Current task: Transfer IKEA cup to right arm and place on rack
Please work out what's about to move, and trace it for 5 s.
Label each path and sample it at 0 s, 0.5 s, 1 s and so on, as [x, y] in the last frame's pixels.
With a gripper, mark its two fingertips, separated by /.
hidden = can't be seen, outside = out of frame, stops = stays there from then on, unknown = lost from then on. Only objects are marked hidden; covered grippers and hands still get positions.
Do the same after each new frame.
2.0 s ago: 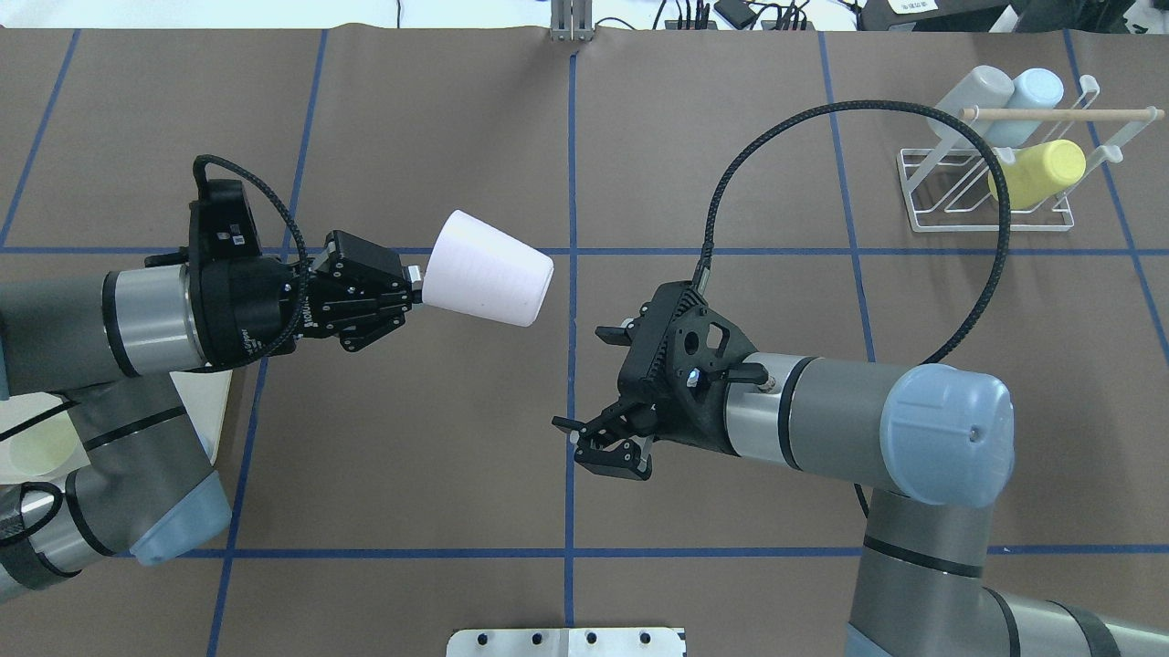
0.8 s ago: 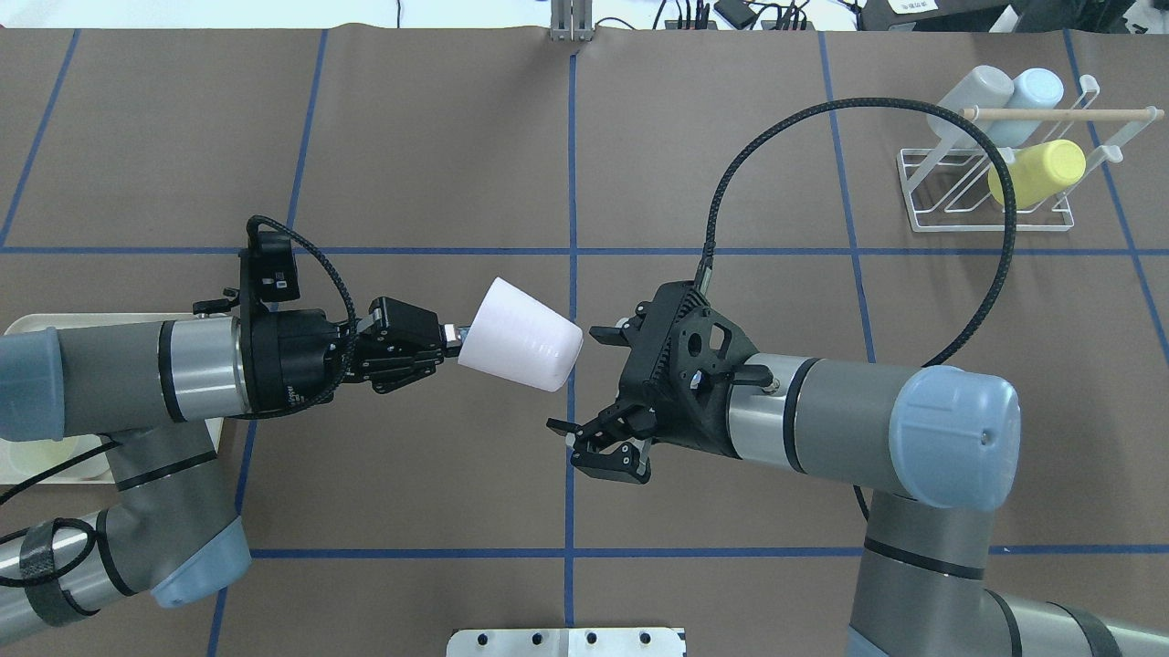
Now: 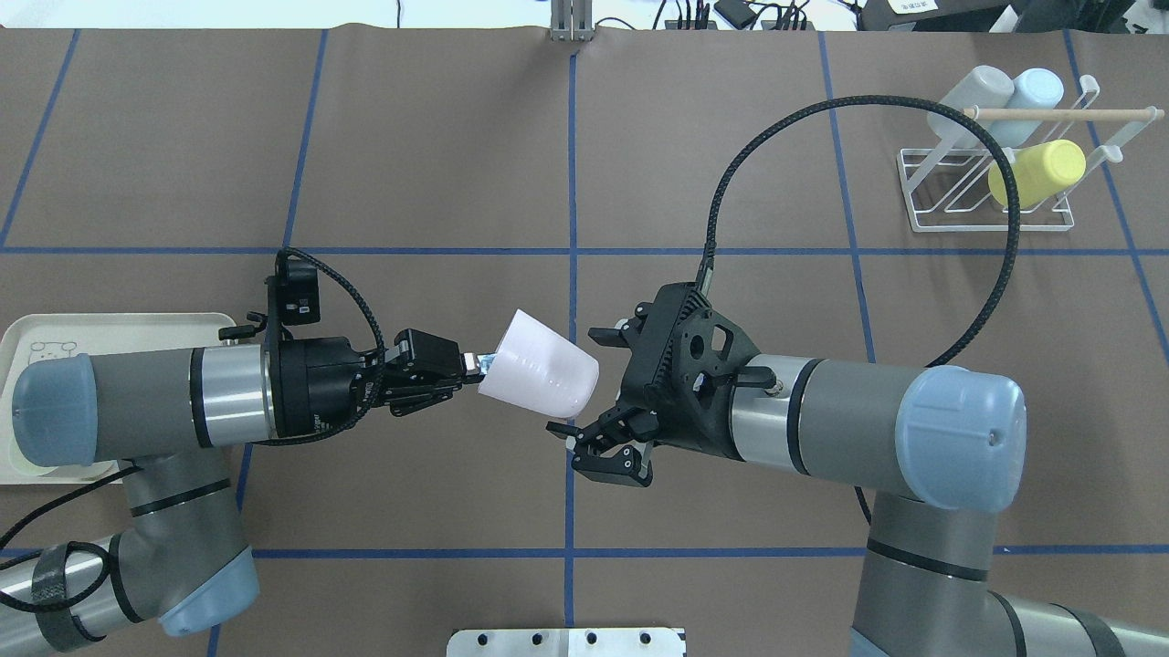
robot's left gripper: [503, 364]/[504, 363] [506, 369]/[506, 369] [507, 370]/[507, 369] [507, 370]/[508, 369] [507, 370]/[508, 369] [509, 370]/[509, 369] [513, 367]/[513, 367] [514, 367]/[515, 366] [515, 367]/[515, 366] [506, 375]/[517, 355] [480, 366]/[496, 330]

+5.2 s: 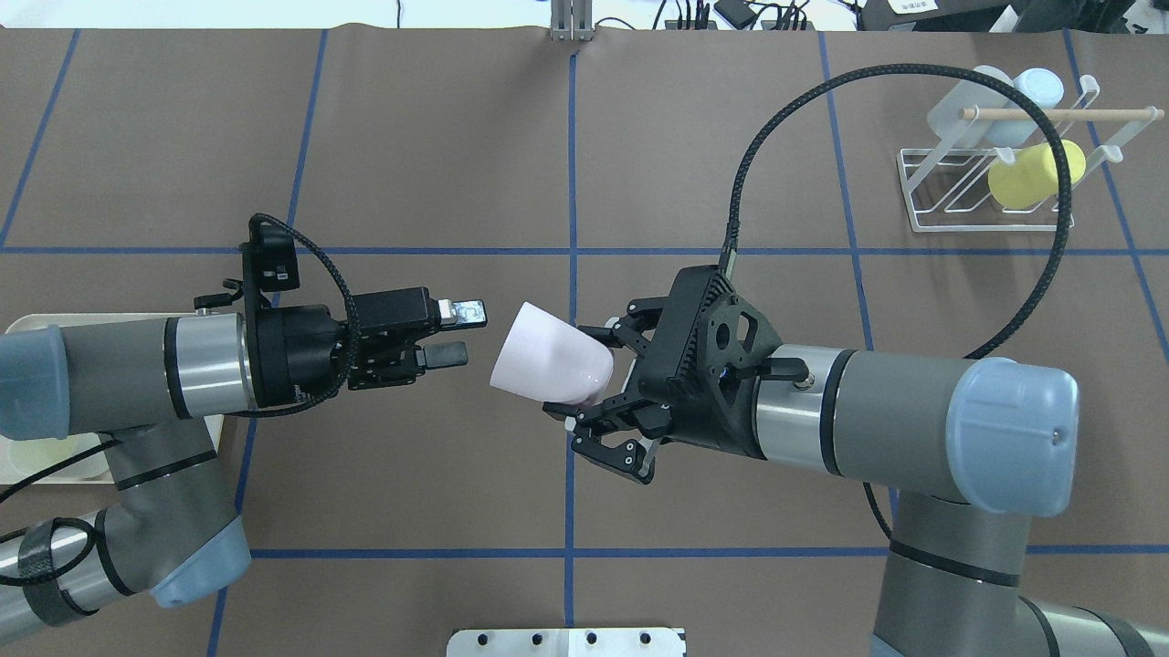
pale pink cup: [550, 356] [659, 289] [769, 223] [878, 159] [982, 108] [1086, 56] [1097, 60] [1099, 69] [1097, 78] [1090, 86] [1083, 92]
robot's left gripper: [465, 348]/[480, 313] [357, 312]/[372, 287] [239, 297]/[254, 291] [212, 298]/[228, 296] stops
robot's right gripper: [552, 404]/[580, 338] [608, 356]/[638, 293] [743, 264]/[778, 210] [893, 207]/[918, 145] [1068, 132]/[1065, 64] [1153, 54]/outside outside outside/[1141, 10] [1153, 73]/[1122, 31] [1154, 77]/[1123, 36] [1148, 86]/[1116, 46]

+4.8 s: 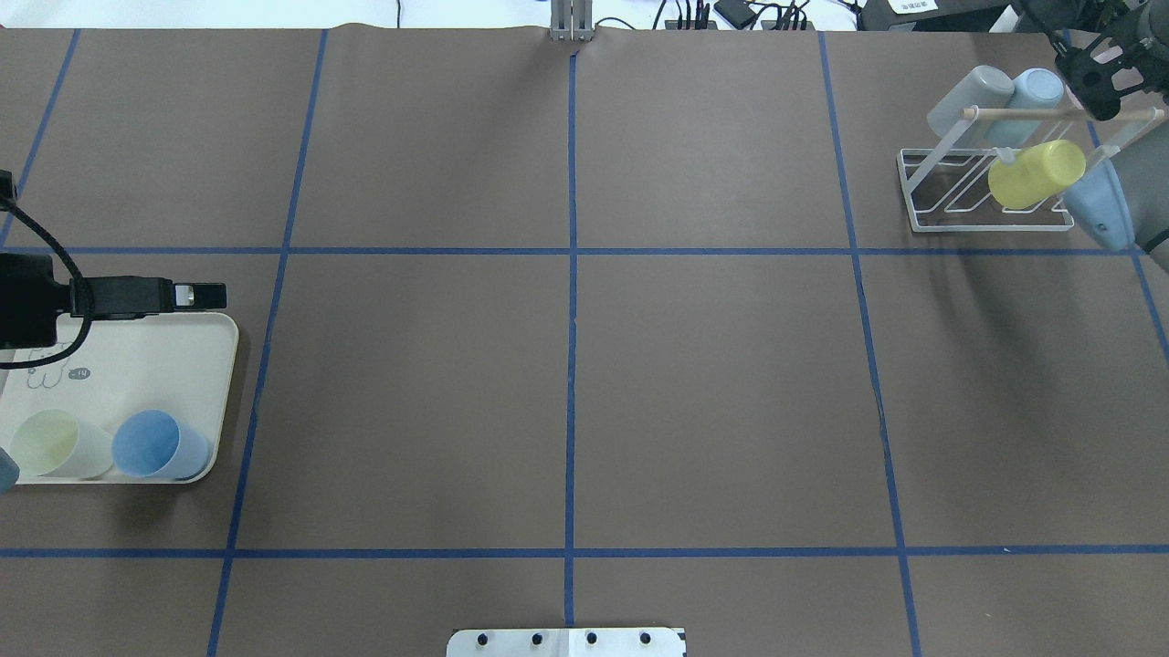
robot's left gripper: [211, 299]/[227, 297] [211, 298]/[227, 296] [211, 298]/[227, 297] [214, 299]/[230, 297] [214, 299]/[230, 298] [206, 299]/[222, 300] [92, 290]/[119, 309] outside/[2, 357] outside outside/[50, 426] [16, 414]/[52, 427]
robot's right gripper: [1150, 83]/[1119, 43] [1145, 89]/[1113, 50] [1140, 93]/[1108, 54] [1142, 97]/[1104, 50] [1140, 93]/[1099, 37] [1118, 90]/[1091, 22] [1076, 143]/[1079, 62] [958, 226]/[983, 155] [861, 282]/[895, 215] [851, 289]/[885, 223] [851, 289]/[885, 222]

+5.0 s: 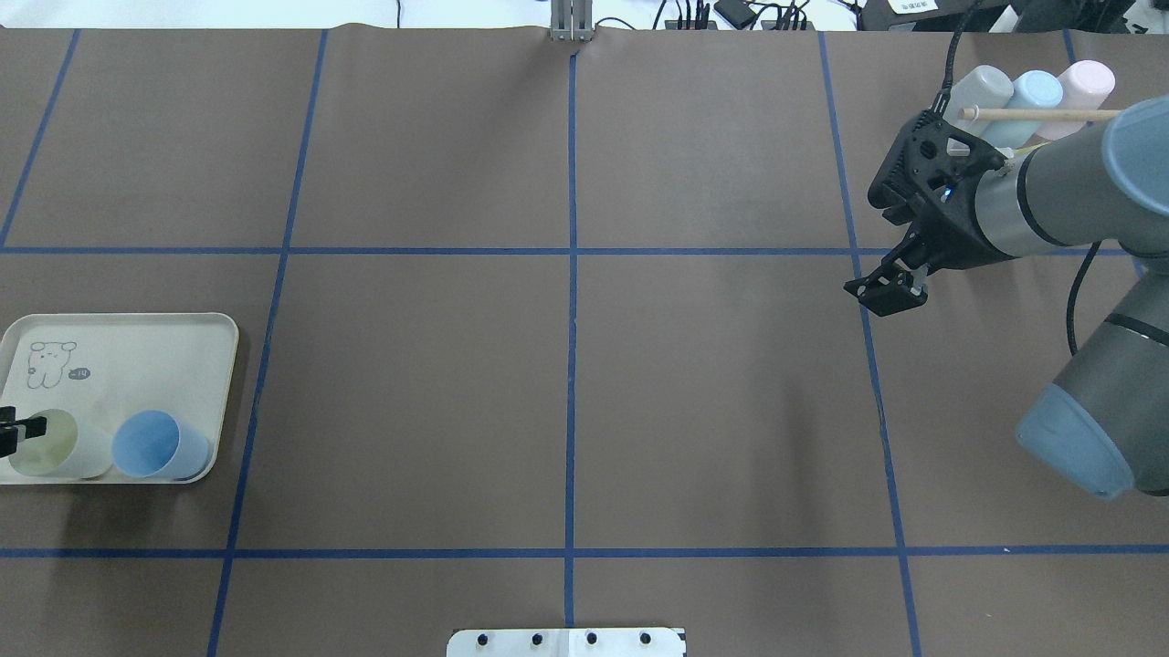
cream white cup: [60, 443] [62, 435] [83, 418] [107, 398] [135, 379] [226, 350] [338, 310] [433, 316] [483, 354] [505, 373] [514, 381]
robot's left gripper: [15, 414]/[51, 427] [39, 417]/[43, 419] [37, 414]/[39, 414] [45, 387]/[47, 388] [112, 368]/[113, 367] [194, 335]/[194, 334] [298, 293]/[299, 291] [393, 313]/[393, 312] [452, 357]/[452, 356] [468, 370]/[469, 368] [479, 382]/[480, 381]
robot's right gripper: [851, 289]/[885, 222] [851, 288]/[885, 222] [849, 288]/[883, 221] [832, 291]/[865, 223] [777, 319]/[808, 249] [713, 349]/[743, 278] [621, 409]/[654, 331] [561, 452]/[594, 367] [537, 456]/[572, 368] [529, 460]/[564, 371] [523, 459]/[559, 368]

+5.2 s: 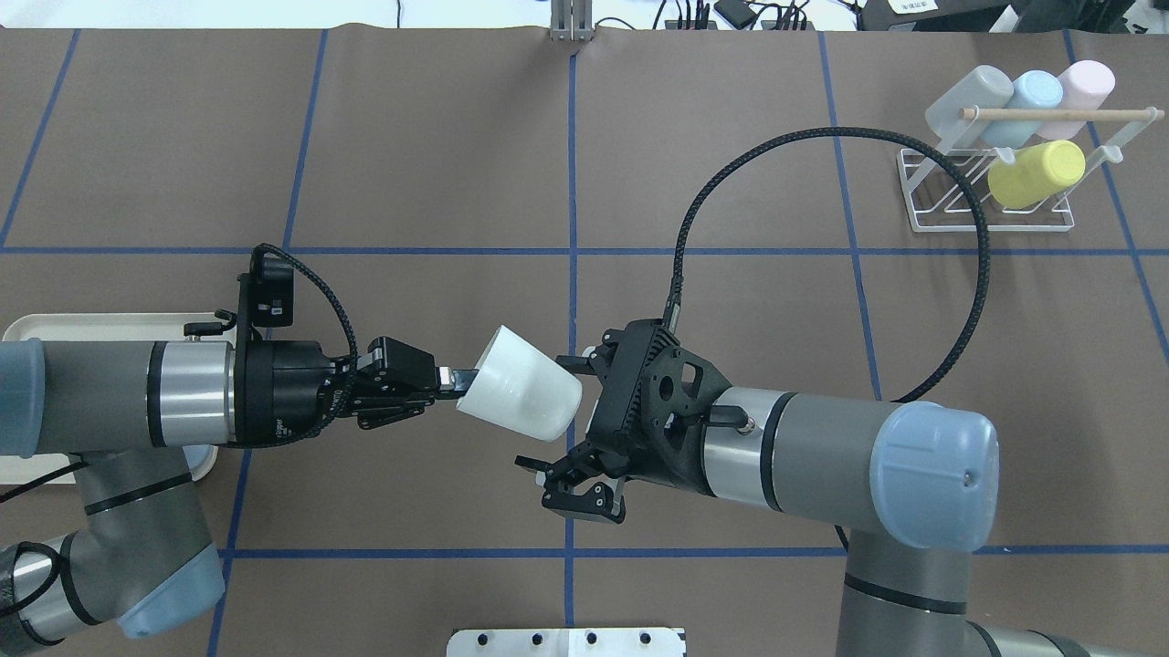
cream white cup: [519, 385] [521, 385] [525, 384] [555, 366] [666, 294] [818, 213] [950, 163] [990, 153] hidden hidden hidden
robot's left gripper: [480, 385]/[481, 384] [482, 386]/[483, 384] [463, 389]/[480, 363] [382, 345]/[406, 317] [274, 302]/[300, 287] [212, 285]/[239, 284] [202, 281]/[230, 281] [190, 287]/[217, 288] stops
robot's right gripper: [523, 455]/[558, 364] [523, 435]/[550, 368] [527, 434]/[553, 367] [545, 423]/[571, 358] [659, 343]/[686, 288] [822, 257]/[849, 204] [988, 196]/[998, 132] [1099, 154]/[1082, 94] [1075, 169]/[1054, 115] [1065, 167]/[1042, 116] [1057, 163]/[1034, 114]

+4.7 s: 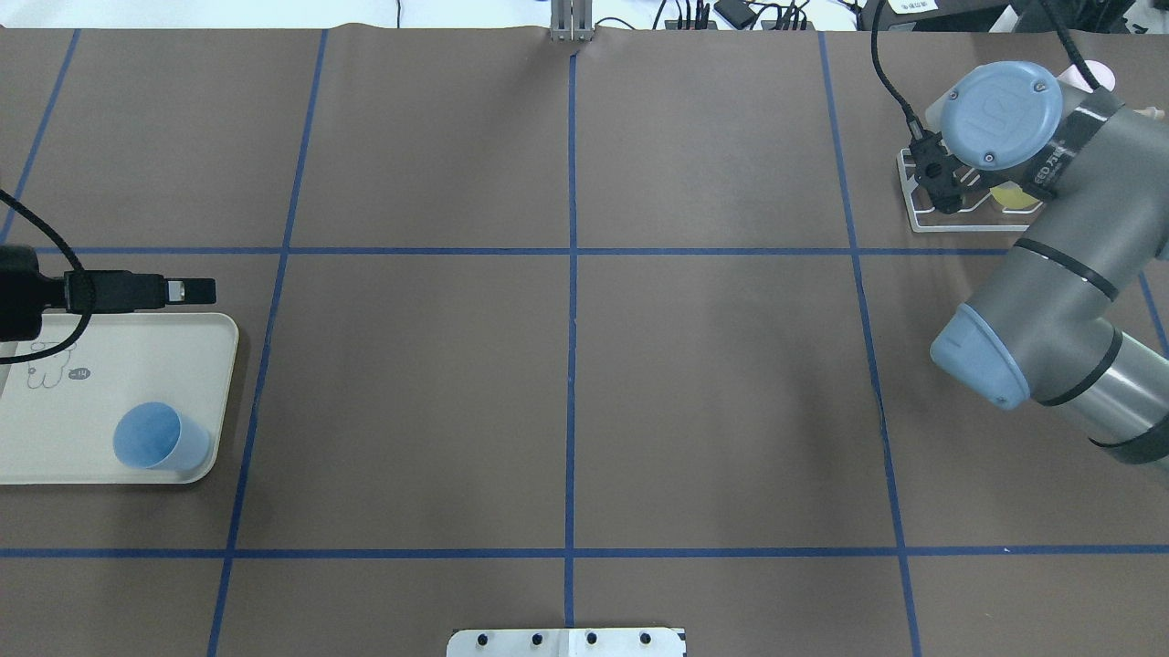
blue cup: [163, 438] [163, 438] [163, 438] [163, 438] [163, 438] [163, 438] [163, 438] [163, 438] [166, 435] [150, 404] [132, 370]
robot's left gripper: [188, 290]/[215, 292] [189, 291]/[216, 292] [189, 292]/[217, 293] [190, 292]/[217, 294] [143, 313]/[175, 324] [47, 339]/[94, 361] [75, 386]/[126, 407] [120, 425]/[170, 438] [141, 428]/[160, 433] [116, 391]/[118, 391] [123, 361]/[125, 361]
robot's right gripper: [1064, 164]/[1040, 114] [1055, 164]/[1032, 115] [1055, 170]/[1032, 121] [1054, 177]/[1024, 110] [998, 176]/[990, 99] [896, 223]/[920, 147] [790, 267]/[833, 202] [775, 274]/[820, 211] [773, 277]/[818, 214] [769, 283]/[813, 220] [730, 301]/[774, 239]

